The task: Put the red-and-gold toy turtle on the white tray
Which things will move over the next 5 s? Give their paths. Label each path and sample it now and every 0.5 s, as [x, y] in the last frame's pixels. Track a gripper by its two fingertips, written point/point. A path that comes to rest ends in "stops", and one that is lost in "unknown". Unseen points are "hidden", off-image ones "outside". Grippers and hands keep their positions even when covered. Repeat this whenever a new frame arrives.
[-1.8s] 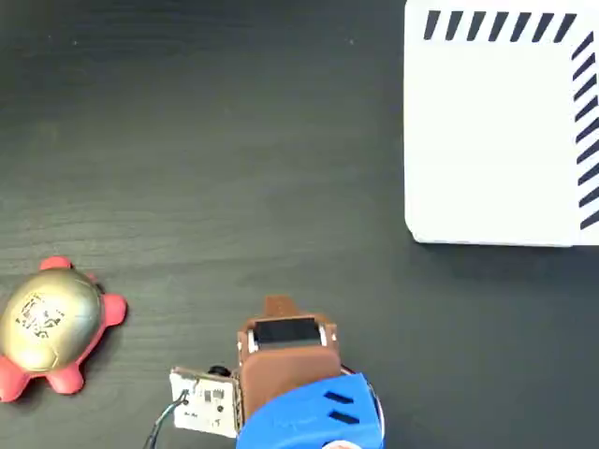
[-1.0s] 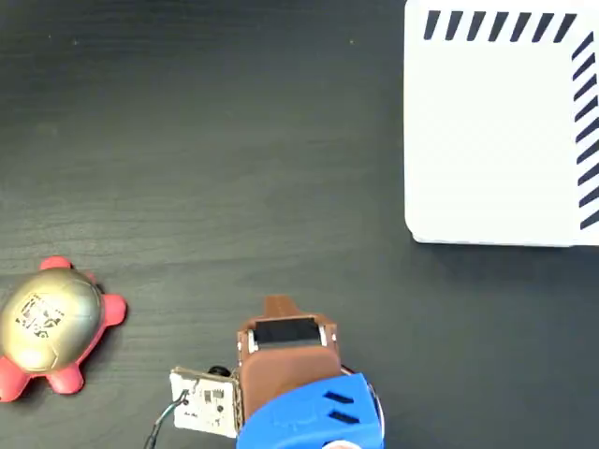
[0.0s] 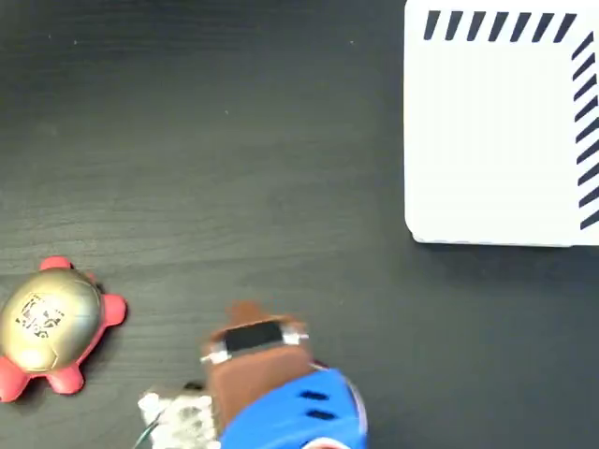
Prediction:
red-and-gold toy turtle: [52, 328] [52, 328] hidden [52, 328] [52, 328] [52, 328] [52, 328] [52, 328] [53, 328] [59, 330] [65, 331]
robot gripper: [244, 307]/[242, 302] [154, 295]/[150, 290] [69, 294]/[63, 289] [47, 333]/[16, 307] [52, 349]/[6, 306] [60, 358]/[4, 300] [66, 358]/[8, 295] [71, 355]/[14, 290] [76, 353]/[20, 287] [81, 354]/[27, 293] [86, 355]/[35, 298]

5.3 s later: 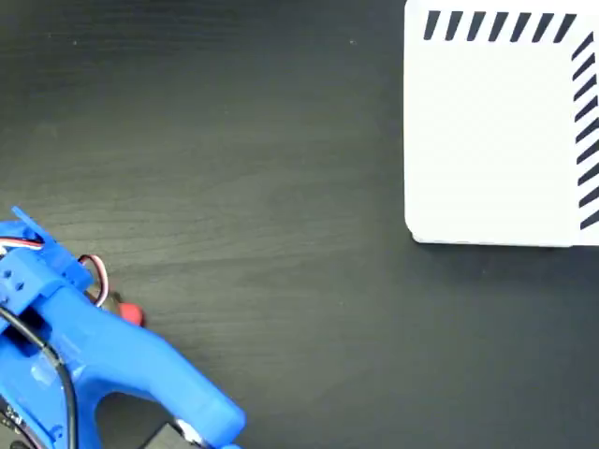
red-and-gold toy turtle: [68, 331] [77, 327] [87, 286] [98, 234] [302, 150] [455, 94] [478, 103] [501, 111] [513, 118] [508, 124] [510, 150]
robot gripper: [89, 355]/[39, 301] [97, 352]/[49, 297] [108, 312]/[60, 254] [118, 261]/[72, 201] [317, 178]/[309, 111] [465, 124]/[485, 52] [485, 132]/[508, 63] [505, 140]/[532, 73] [517, 148]/[548, 74] [514, 154]/[555, 62] [514, 154]/[556, 61]

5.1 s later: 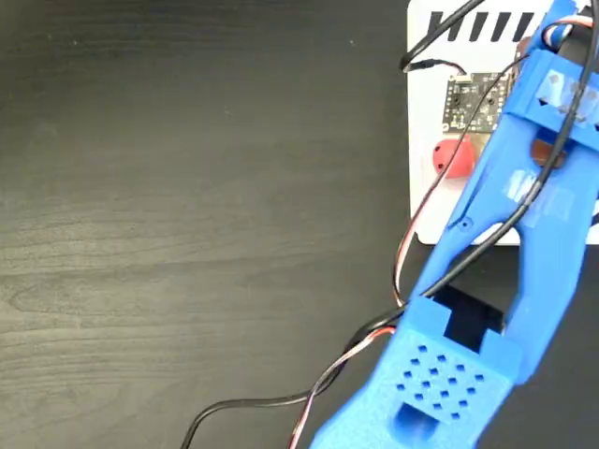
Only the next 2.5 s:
robot gripper: [514, 154]/[556, 61] [430, 116]/[456, 41] [345, 77]/[357, 22] [287, 93]/[288, 57] [281, 217]/[280, 201] [277, 283]/[276, 278]

